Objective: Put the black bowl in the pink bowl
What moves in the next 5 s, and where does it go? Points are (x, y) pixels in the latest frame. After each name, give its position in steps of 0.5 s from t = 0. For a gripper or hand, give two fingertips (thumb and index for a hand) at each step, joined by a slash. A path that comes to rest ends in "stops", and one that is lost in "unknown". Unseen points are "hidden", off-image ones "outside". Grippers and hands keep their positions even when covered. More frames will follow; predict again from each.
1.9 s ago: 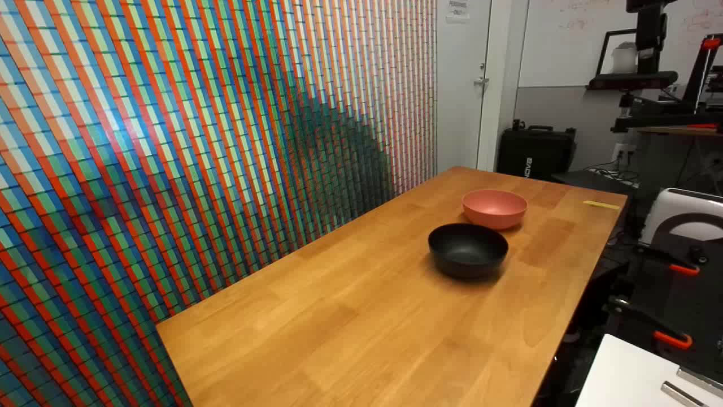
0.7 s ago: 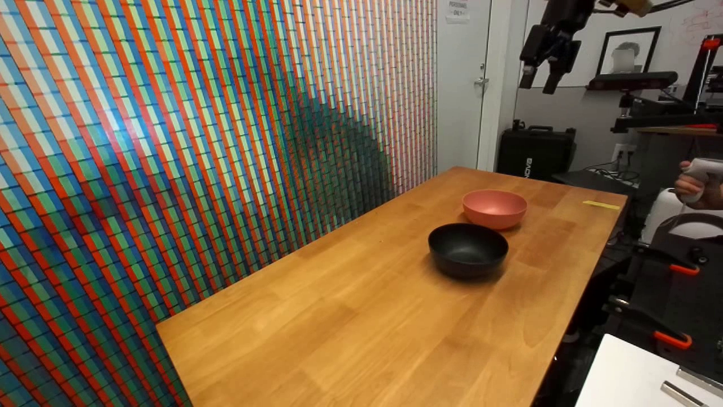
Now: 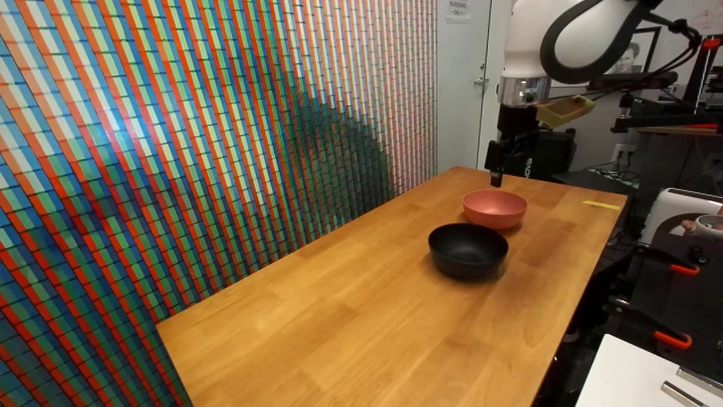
black bowl: (468, 250) (468, 250) (468, 250) (468, 250) (468, 250) (468, 246) (466, 240) (455, 218) (447, 192) (472, 187) (488, 189)
pink bowl: (495, 209) (495, 209) (495, 209) (495, 209) (495, 209) (495, 209) (495, 209) (495, 209) (495, 209) (503, 207) (521, 201)
white VR controller: (712, 226) (707, 182) (700, 188) (692, 198) (685, 208) (682, 195) (677, 181) (666, 158) (679, 153) (699, 156) (702, 145)
human hand: (697, 219)/(685, 225) (692, 169)/(691, 182) (690, 179)/(683, 186) (689, 193)/(673, 194) (688, 207)/(664, 202) (680, 190)/(661, 188) (670, 172)/(657, 173) (663, 153)/(649, 151) (678, 148)/(663, 145) (698, 152)/(685, 150) (704, 140)/(688, 146)
gripper: (518, 174)/(496, 186) (523, 201)/(503, 218) (519, 203)/(498, 220) (511, 217)/(490, 235) (506, 229)/(487, 246) (495, 242)/(488, 248) (486, 232)/(483, 235) (478, 203)/(477, 204) (473, 183)/(471, 183) (501, 177)/(499, 178) (516, 180)/(514, 180)

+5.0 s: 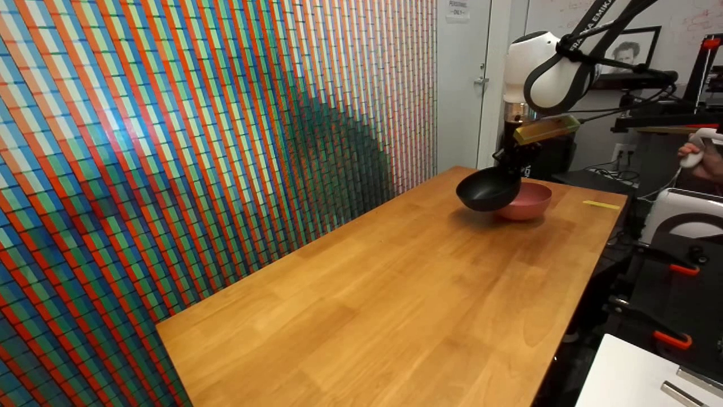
black bowl: (488, 189) (482, 169) (500, 157) (521, 159) (523, 180) (525, 198) stops
white VR controller: (702, 145) (712, 136) (719, 145) (718, 151) (709, 144) (696, 135) (662, 117) (637, 104) (631, 101) (625, 97) (646, 111)
human hand: (704, 140)/(688, 146) (712, 130)/(698, 134) (720, 141)/(712, 150) (718, 144)/(705, 151) (710, 138)/(696, 144) (697, 129)/(682, 136) (663, 113)/(646, 120) (639, 100)/(620, 108) (636, 97)/(618, 101) (633, 93)/(615, 95) (651, 105)/(635, 109)
gripper: (516, 180)/(514, 180) (510, 162)/(509, 162) (531, 151)/(529, 152) (552, 153)/(550, 154) (559, 157)/(546, 158) (565, 151)/(534, 154) (524, 138)/(495, 143) (493, 116)/(468, 125) (477, 103)/(457, 112) (467, 96)/(450, 104) (467, 90)/(450, 98)

